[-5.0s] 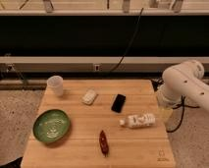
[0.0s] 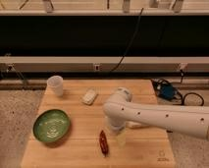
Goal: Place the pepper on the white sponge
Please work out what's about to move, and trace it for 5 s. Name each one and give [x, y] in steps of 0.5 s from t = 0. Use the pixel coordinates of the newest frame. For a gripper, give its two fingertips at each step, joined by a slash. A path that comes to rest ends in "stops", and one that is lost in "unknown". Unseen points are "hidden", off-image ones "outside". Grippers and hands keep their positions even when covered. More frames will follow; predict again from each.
robot's right gripper: [121, 147]/[105, 127] [118, 153]/[103, 133] [118, 156]/[103, 135] [118, 157]/[103, 136] [118, 158]/[103, 137] [114, 155]/[106, 143] [112, 152]/[109, 147] [112, 145]/[111, 144] [112, 144]/[109, 139] [110, 138]/[109, 136] [110, 145]/[103, 135]

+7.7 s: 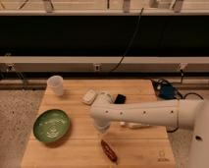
red chili pepper: [109, 151] [109, 152] [109, 153] [109, 153] [109, 153] [109, 153] [109, 153] [109, 155] [108, 159] [110, 153] [111, 144]
robot's right gripper: [104, 139]/[96, 129] [107, 147]/[93, 130] [104, 140]/[97, 131] [107, 143]/[94, 131] [113, 146]/[91, 135] [119, 152]/[95, 146] [120, 155]/[97, 150] [119, 157]/[100, 153] [109, 153]/[106, 152] [110, 146]/[108, 145] [111, 138]/[109, 138]

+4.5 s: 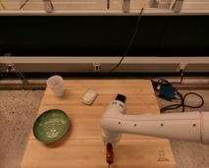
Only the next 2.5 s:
red chili pepper: [110, 153] [111, 144] [110, 136] [109, 131] [108, 125] [105, 119]
robot's right gripper: [110, 146]/[108, 145] [111, 138]/[109, 138] [110, 130]/[109, 130] [108, 123]/[107, 123] [106, 117]/[105, 117] [104, 113]/[102, 112]

